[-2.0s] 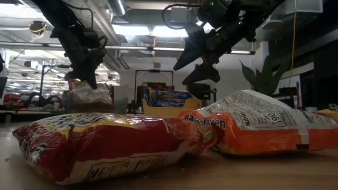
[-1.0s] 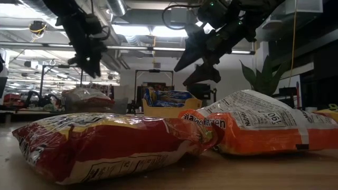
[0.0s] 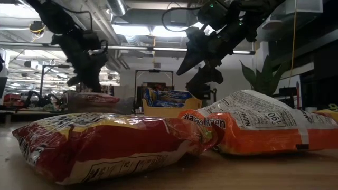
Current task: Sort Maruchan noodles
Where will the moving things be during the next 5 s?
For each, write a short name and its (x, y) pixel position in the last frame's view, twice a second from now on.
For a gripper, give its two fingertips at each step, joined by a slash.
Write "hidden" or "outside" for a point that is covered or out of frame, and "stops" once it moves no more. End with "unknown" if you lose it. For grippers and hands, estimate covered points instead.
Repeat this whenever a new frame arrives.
red and yellow noodle packet: (318, 122) (318, 122) (318, 122) (318, 122) (318, 122) (318, 122) (315, 122) (311, 122) hidden hidden hidden
red and yellow noodle packet: (111, 145) (111, 145) (111, 145) (111, 145) (111, 145) (111, 145) (110, 146) (103, 147) (91, 147) (84, 148) (83, 148)
orange ramen packet: (261, 125) (261, 125) (261, 125) (261, 125) (261, 125) (261, 125) (259, 125) (252, 126) (245, 129) (240, 130) (238, 130)
robot's left gripper: (101, 93)/(101, 93) (104, 98)/(104, 98) (119, 82)/(119, 82) (137, 62)/(137, 62) (156, 27)/(157, 20) (158, 31)/(160, 18) (163, 49)/(165, 36) (181, 82)/(184, 69) (196, 83)/(199, 71) (194, 79)/(197, 69) (187, 53)/(189, 44)
robot's right gripper: (178, 74)/(186, 86) (178, 74)/(186, 86) (178, 74)/(186, 86) (215, 100)/(224, 108) (293, 99)/(299, 102) (296, 107)/(314, 115) (282, 112)/(300, 128) (273, 118)/(288, 137) (266, 124)/(277, 142) (255, 128)/(255, 129) (215, 109)/(215, 109)

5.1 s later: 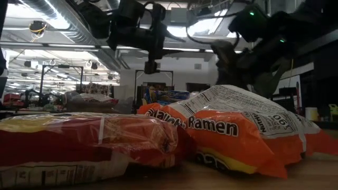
red and yellow noodle packet: hidden (177, 75) (176, 75) (175, 73) (173, 69) (171, 65) (169, 62) (167, 59) (164, 58) (153, 59) (147, 47)
robot's left gripper: (184, 50)/(185, 42) (168, 56)/(169, 46) (172, 46)/(169, 26) (169, 58)/(169, 40) (169, 60)/(169, 41) (166, 63)/(166, 44) (172, 62)/(171, 43) (172, 57)/(171, 47) (169, 57)/(169, 49) (157, 60)/(156, 54) (150, 45)/(148, 40)
robot's right gripper: (207, 101)/(207, 101) (187, 71)/(188, 71) (183, 64)/(183, 64) (183, 61)/(183, 61) (180, 57)/(180, 57) (179, 56)/(179, 56) (175, 48)/(175, 48) (173, 43)/(173, 43) (173, 33)/(176, 45) (185, 19)/(189, 34) (188, 30)/(194, 43)

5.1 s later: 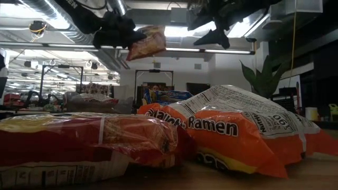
red and yellow noodle packet: (147, 43) (135, 47) (126, 60) (120, 66) (119, 69) (119, 82) (120, 90) (123, 96) (124, 97) stops
robot's left gripper: (149, 41)/(147, 37) (137, 45)/(135, 42) (129, 66)/(127, 64) (126, 57)/(123, 58) (122, 67)/(116, 68) (123, 78)/(116, 79) (123, 88)/(116, 89) (125, 95)/(118, 96) (127, 97)/(118, 98) (128, 93)/(118, 95) (126, 73)/(117, 77)
robot's right gripper: (188, 31)/(194, 44) (191, 38)/(199, 49) (192, 40)/(200, 50) (193, 42)/(201, 51) (195, 48)/(203, 56) (192, 54)/(202, 63) (192, 54)/(201, 62) (192, 53)/(201, 62) (192, 53)/(200, 62) (191, 52)/(200, 61) (190, 49)/(197, 59)

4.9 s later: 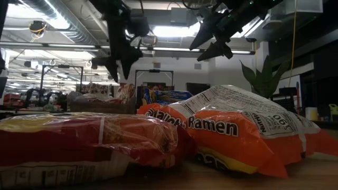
red and yellow noodle packet: (82, 148) (82, 148) (82, 148) (82, 148) (82, 148) (109, 135) (149, 123) (161, 124) stops
orange ramen packet: (238, 130) (238, 130) (238, 130) (238, 130) (238, 130) (254, 129) (262, 126) stops
robot's left gripper: (127, 80)/(118, 83) (128, 35)/(127, 36) outside outside outside (107, 3)/outside (120, 15)/outside (137, 47)/(143, 35) (143, 74)/(151, 62) (143, 79)/(151, 66) (125, 84)/(134, 71)
robot's right gripper: (190, 50)/(198, 60) (193, 45)/(198, 59) (216, 37)/(205, 55) (178, 18)/(165, 42) (101, 35)/(106, 48) (133, 140)/(131, 116) (174, 137)/(172, 123) (181, 64)/(185, 72) (186, 77)/(196, 93) (178, 99)/(183, 104) (167, 96)/(167, 96)

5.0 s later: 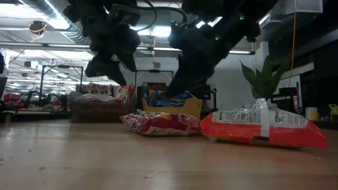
red and yellow noodle packet: (162, 124) (162, 124) (163, 124) (164, 124) (168, 122) (171, 122) (172, 123) (172, 123) (172, 123) (175, 123) (181, 122)
robot's left gripper: (125, 84)/(134, 71) (124, 82)/(136, 69) (128, 82)/(141, 69) (126, 81)/(137, 67) (126, 81)/(137, 67) (130, 82)/(141, 70) (129, 82)/(141, 70) (126, 80)/(138, 66) (131, 64)/(142, 47) (128, 62)/(140, 44) (129, 70)/(141, 57)
robot's right gripper: (167, 96)/(167, 96) (167, 111)/(167, 111) (202, 127)/(202, 127) (161, 106)/(161, 106) (176, 121)/(176, 121) (174, 98)/(175, 98) (163, 98)/(163, 98) (186, 122)/(186, 122) (170, 96)/(170, 96) (165, 118)/(165, 118) (184, 119)/(184, 119)

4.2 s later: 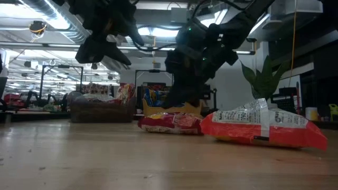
red and yellow noodle packet: (172, 123) (178, 122) (184, 121) (189, 121) (189, 121) (189, 121) (190, 120) (196, 119) (204, 112) (196, 87) (149, 58)
robot's left gripper: (130, 63)/(141, 46) (129, 62)/(141, 45) (132, 74)/(144, 62) (145, 89)/(154, 74) (145, 117)/(154, 103) (166, 124)/(178, 113) (167, 132)/(183, 118) (180, 124)/(190, 114) (192, 115)/(193, 114) (197, 76)/(198, 75) (150, 45)/(151, 44)
robot's right gripper: (164, 106)/(164, 106) (171, 121)/(171, 121) (184, 104)/(184, 104) (204, 106)/(204, 106) (213, 119)/(213, 119) (212, 119)/(212, 119) (211, 117)/(211, 117) (210, 116)/(210, 116) (215, 98)/(215, 98) (236, 63)/(236, 63) (238, 64)/(238, 64)

